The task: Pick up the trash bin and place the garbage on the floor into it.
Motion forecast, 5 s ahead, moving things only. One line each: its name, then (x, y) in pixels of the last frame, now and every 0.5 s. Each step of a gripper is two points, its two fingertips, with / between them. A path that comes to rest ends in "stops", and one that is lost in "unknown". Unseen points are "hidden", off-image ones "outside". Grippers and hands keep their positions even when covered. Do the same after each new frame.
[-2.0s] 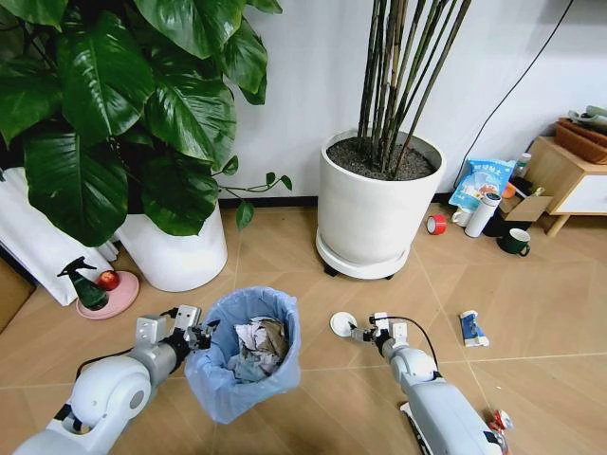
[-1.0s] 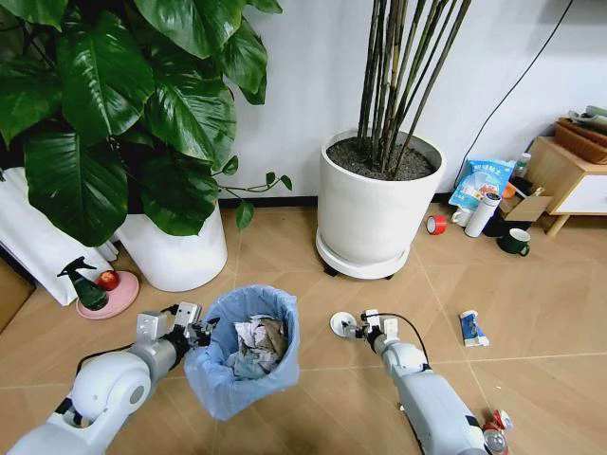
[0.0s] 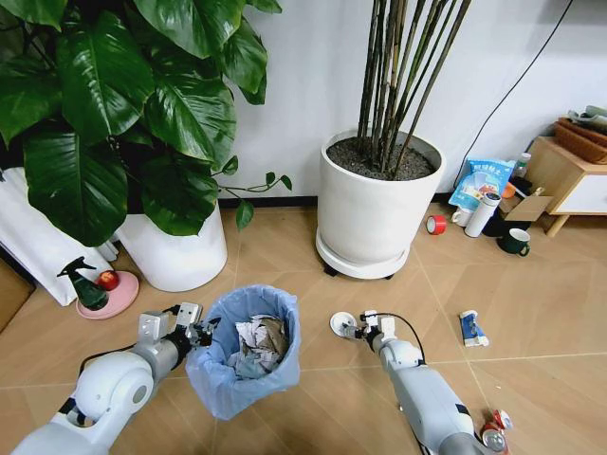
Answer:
trash bin with blue liner: (246, 349) (246, 349) (246, 349) (246, 349) (245, 348) (244, 340) (244, 328) (243, 324) (241, 321) stops
white round plastic lid: (343, 324) (342, 324) (345, 325) (349, 326) (354, 306) (338, 264) (302, 229) (253, 248) (246, 271) (256, 302) (258, 310)
robot's left gripper: (218, 320)/(218, 320) (218, 320)/(218, 320) (217, 321)/(218, 321) (218, 320)/(218, 320) (217, 319)/(217, 319) (214, 312)/(214, 312) (219, 297)/(220, 297) (221, 293)/(221, 293) (217, 292)/(217, 292) (214, 291)/(214, 291) (212, 293)/(212, 293)
robot's right gripper: (368, 321)/(344, 324) (367, 322)/(345, 324) (360, 324)/(350, 325) (355, 326)/(355, 326) (364, 313)/(364, 313) (352, 249)/(352, 250) (318, 217)/(318, 217) (260, 241)/(259, 241) (255, 259)/(247, 267) (261, 252)/(240, 274) (332, 253)/(305, 271)

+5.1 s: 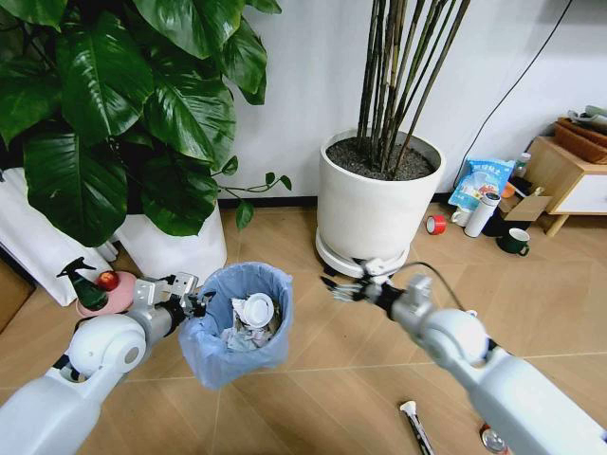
trash bin with blue liner: (238, 322) (244, 327) (246, 330) (247, 332) (248, 332) (247, 332) (248, 334) (249, 337) (271, 340) (285, 340) (288, 334)
white round plastic lid: (258, 310) (264, 314) (266, 316) (268, 318) (268, 318) (268, 318) (268, 319) (271, 322) (291, 327) (304, 327) (307, 321)
long black and white wrapper: (419, 434) (419, 434) (419, 434) (419, 434) (419, 434) (420, 434) (428, 411) (418, 308) (359, 261) (316, 240) (298, 258)
robot's left gripper: (213, 294)/(213, 294) (219, 297)/(219, 297) (221, 299)/(221, 299) (222, 302)/(222, 302) (222, 302)/(222, 302) (222, 301)/(222, 301) (222, 303)/(222, 303) (225, 305)/(225, 305) (240, 308)/(240, 308) (266, 307)/(266, 307) (270, 302)/(270, 302)
robot's right gripper: (347, 260)/(321, 276) (410, 331)/(384, 352) (441, 403)/(416, 424) (435, 417)/(409, 433) (422, 414)/(405, 423) (411, 420)/(408, 421) (413, 389)/(412, 389) (401, 282)/(401, 282) (344, 214)/(344, 214) (299, 220)/(299, 220) (289, 249)/(287, 250)

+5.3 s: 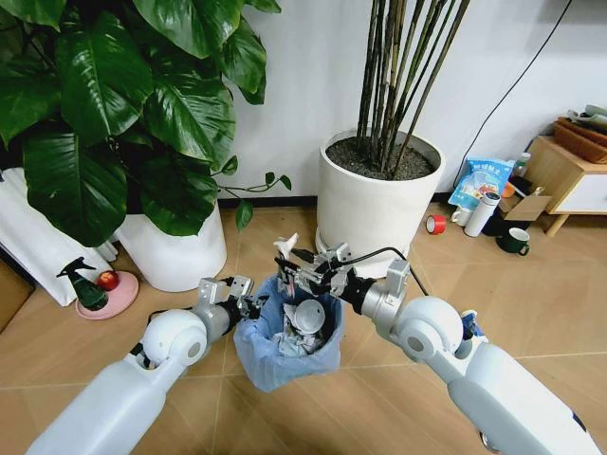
trash bin with blue liner: (289, 330) (284, 330) (280, 331) (276, 329) (275, 327) (273, 328) (272, 328) (271, 329) (273, 330) stops
white round plastic lid: (309, 317) (304, 317) (300, 318) (297, 317) (295, 315) (294, 315) (292, 316) (292, 317) (294, 318) stops
long black and white wrapper: (287, 268) (303, 278) (303, 282) (270, 303) (267, 303) (265, 304) (264, 305) (263, 305) (265, 307) stops
flattened blue paper cup: (472, 329) (472, 329) (472, 329) (472, 329) hidden hidden hidden hidden (420, 331) stops
crushed red soda can: (497, 432) (497, 432) hidden (497, 432) (497, 432) (480, 433) (464, 433) (446, 433) (428, 434) stops
robot's left gripper: (266, 298)/(267, 298) (259, 300)/(259, 300) (257, 300)/(257, 300) (253, 298)/(253, 298) (250, 297)/(250, 297) (243, 298)/(243, 298) (242, 299)/(242, 299) (244, 299)/(244, 299) (246, 300)/(246, 300) stops
robot's right gripper: (291, 252)/(280, 260) (306, 248)/(281, 264) (299, 263)/(272, 283) (314, 270)/(289, 289) (349, 247)/(321, 258) (411, 260)/(378, 266) (409, 274)/(376, 279) (406, 280)/(373, 284) (419, 296)/(387, 304) (451, 316)/(420, 319) (445, 322)/(416, 322)

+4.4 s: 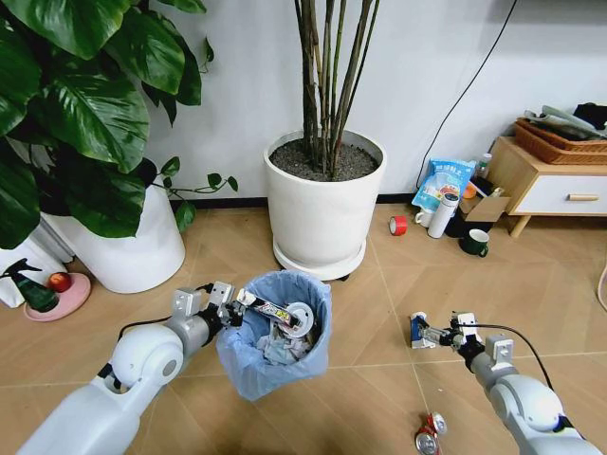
trash bin with blue liner: (276, 333) (276, 333) (276, 333) (276, 334) (277, 336) (277, 337) (277, 339) (281, 331) (289, 309) (288, 301) (278, 306)
white round plastic lid: (297, 319) (297, 320) (297, 320) (298, 320) (298, 323) (299, 322) (299, 325) (303, 320) (311, 301) (310, 292) (299, 297)
long black and white wrapper: (268, 308) (268, 309) (268, 308) (268, 308) (269, 311) (269, 311) (269, 313) (274, 307) (284, 287) (283, 280) (271, 284)
flattened blue paper cup: (421, 331) (421, 331) (421, 331) (420, 331) (419, 330) (426, 282) (401, 250) (342, 232) (309, 243) (298, 277) (295, 294)
robot's left gripper: (250, 302)/(250, 302) (249, 302)/(250, 302) (251, 301)/(251, 301) (251, 302)/(251, 302) (251, 304)/(252, 304) (251, 304)/(251, 304) (252, 307)/(252, 307) (257, 300)/(258, 300) (266, 279)/(266, 279) (269, 271)/(269, 271) (257, 279)/(257, 279)
robot's right gripper: (450, 312)/(419, 317) (445, 321)/(416, 321) (436, 334)/(414, 333) (426, 334)/(419, 333) (421, 333)/(420, 333) (426, 288)/(426, 288) (409, 255)/(408, 256) (344, 232)/(344, 232) (316, 245)/(316, 245) (313, 249)/(305, 256) (357, 226)/(331, 239)

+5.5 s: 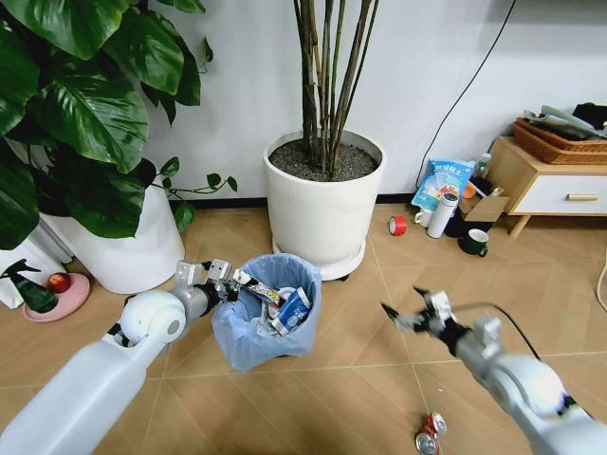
trash bin with blue liner: (268, 311) (272, 313) (275, 314) (276, 315) (275, 315) (276, 315) (278, 317) (283, 318) (289, 318) (289, 317) (282, 316)
white round plastic lid: (288, 301) (292, 303) (295, 305) (296, 305) (295, 304) (296, 305) (299, 307) (304, 308) (310, 309) (310, 309) (302, 307)
long black and white wrapper: (260, 289) (263, 291) (267, 293) (267, 293) (267, 292) (268, 293) (271, 294) (277, 295) (282, 295) (282, 295) (274, 296)
flattened blue paper cup: (291, 312) (295, 314) (299, 317) (299, 318) (299, 318) (300, 318) (303, 320) (308, 321) (313, 322) (314, 322) (306, 321)
crushed red soda can: (431, 434) (431, 434) (431, 434) (428, 434) (426, 434) (426, 407) (416, 328) (370, 268) (314, 270) (297, 307) (274, 325)
robot's left gripper: (244, 282)/(244, 282) (249, 284)/(249, 284) (252, 286)/(252, 286) (251, 287)/(251, 287) (251, 287)/(251, 287) (251, 286)/(251, 286) (255, 288)/(255, 288) (260, 288)/(260, 288) (266, 288)/(266, 288) (269, 288)/(269, 288) (256, 287)/(256, 287)
robot's right gripper: (408, 284)/(381, 298) (444, 373)/(417, 391) (457, 421)/(429, 437) (445, 422)/(418, 432) (432, 421)/(418, 425) (429, 405)/(419, 408) (430, 299)/(419, 303) (380, 233)/(370, 239) (316, 241)/(307, 249) (312, 255)/(293, 272) (365, 231)/(336, 244)

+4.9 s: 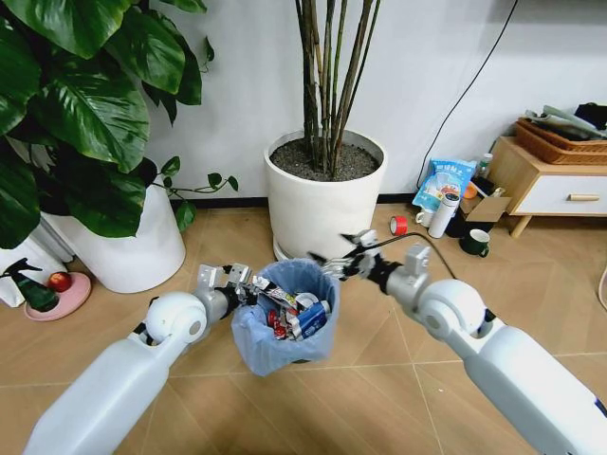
trash bin with blue liner: (286, 316) (269, 319) (268, 323) (264, 327) (265, 331) (264, 337) (262, 338) (263, 339) (265, 339) (261, 344) (258, 348)
white round plastic lid: (306, 307) (289, 308) (288, 310) (284, 314) (285, 317) (284, 320) (282, 322) (283, 323) (284, 323) (281, 327) (278, 330)
long black and white wrapper: (278, 295) (261, 298) (259, 302) (256, 305) (256, 309) (253, 314) (252, 317) (253, 318) (254, 318) (251, 321) (248, 325)
flattened blue paper cup: (310, 320) (293, 322) (292, 325) (290, 329) (291, 333) (289, 337) (288, 338) (289, 338) (290, 338) (287, 342) (285, 346)
crushed red soda can: (279, 324) (261, 328) (259, 331) (256, 335) (256, 339) (254, 344) (253, 346) (254, 347) (256, 347) (253, 351) (249, 355)
robot's left gripper: (263, 287)/(263, 287) (244, 291)/(244, 291) (243, 294)/(243, 294) (240, 297)/(240, 297) (241, 301)/(241, 301) (238, 307)/(238, 307) (237, 309)/(237, 309) (238, 310)/(238, 310) (239, 311)/(239, 311) (234, 315)/(234, 315) (232, 319)/(232, 319)
robot's right gripper: (340, 235)/(313, 252) (417, 236)/(384, 244) (451, 287)/(409, 291) (448, 302)/(404, 306) (443, 304)/(400, 310) (435, 308)/(392, 314) (428, 310)/(387, 318) (424, 313)/(383, 321) (422, 316)/(381, 324) (417, 319)/(376, 328) (415, 322)/(375, 332)

